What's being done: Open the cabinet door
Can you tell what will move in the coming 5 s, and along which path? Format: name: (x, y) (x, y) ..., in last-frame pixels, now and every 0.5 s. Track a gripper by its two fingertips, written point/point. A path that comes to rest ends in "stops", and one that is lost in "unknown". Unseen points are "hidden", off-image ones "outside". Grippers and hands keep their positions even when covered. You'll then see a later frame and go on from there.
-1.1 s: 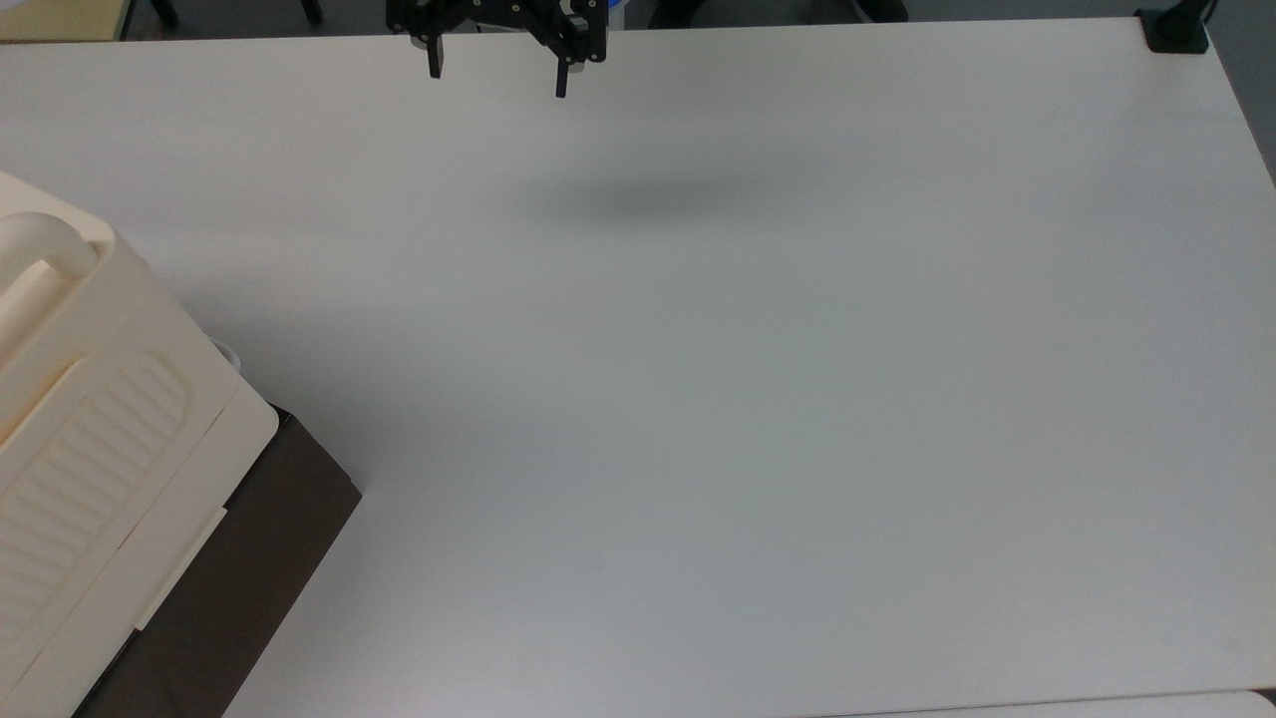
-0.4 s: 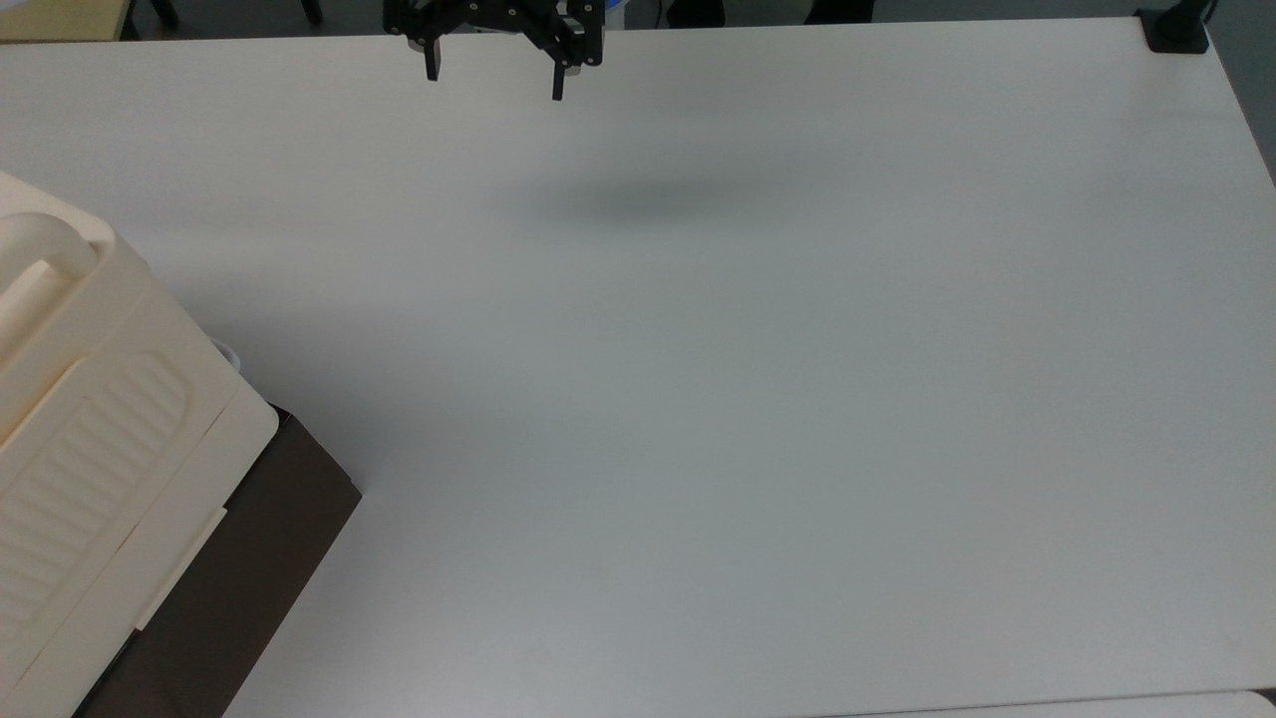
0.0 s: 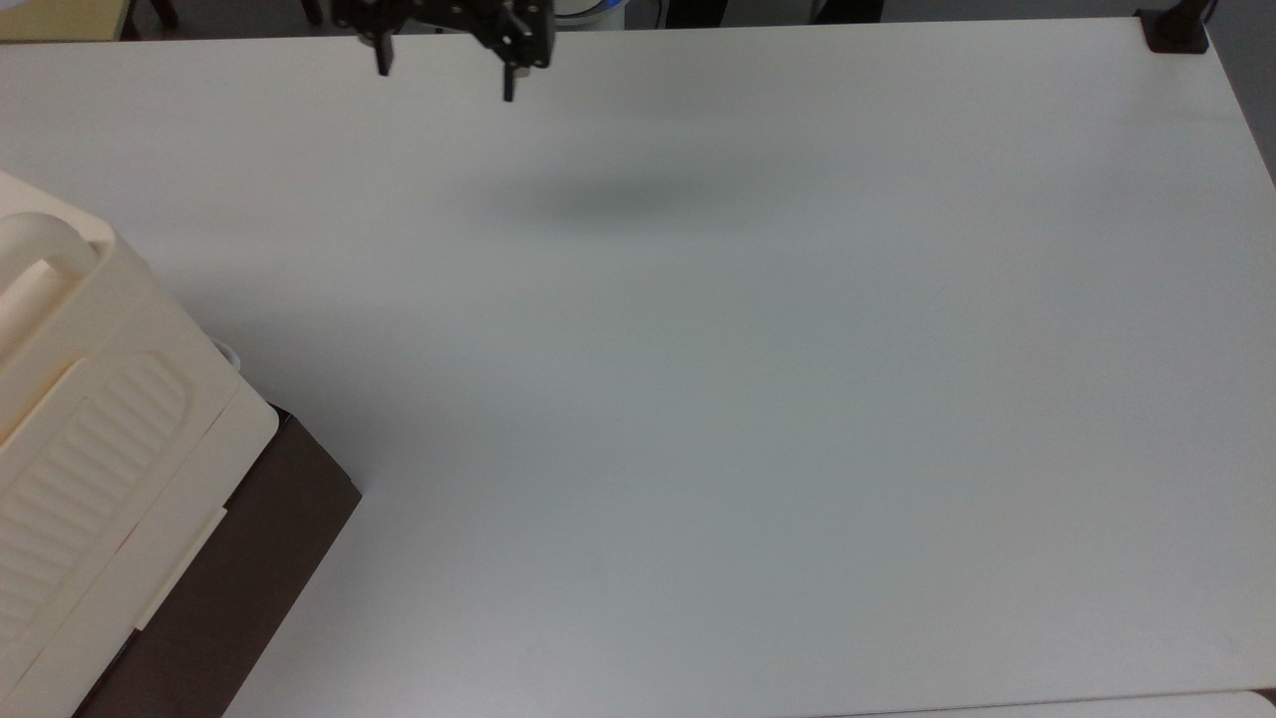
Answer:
cream plastic cabinet door: hidden hidden hidden hidden hidden hidden (64, 223) (78, 186) (84, 156) (86, 145) (85, 116)
gripper: (397, 72)/(510, 95) (230, 95)/(335, 140) (138, 183)/(244, 229) (111, 242)/(204, 280) (120, 273)/(179, 297) (133, 283)/(154, 292) (162, 256)/(180, 263) (221, 121)/(293, 152) (183, 5)/(305, 41) (116, 67)/(248, 103) (121, 116)/(253, 145)

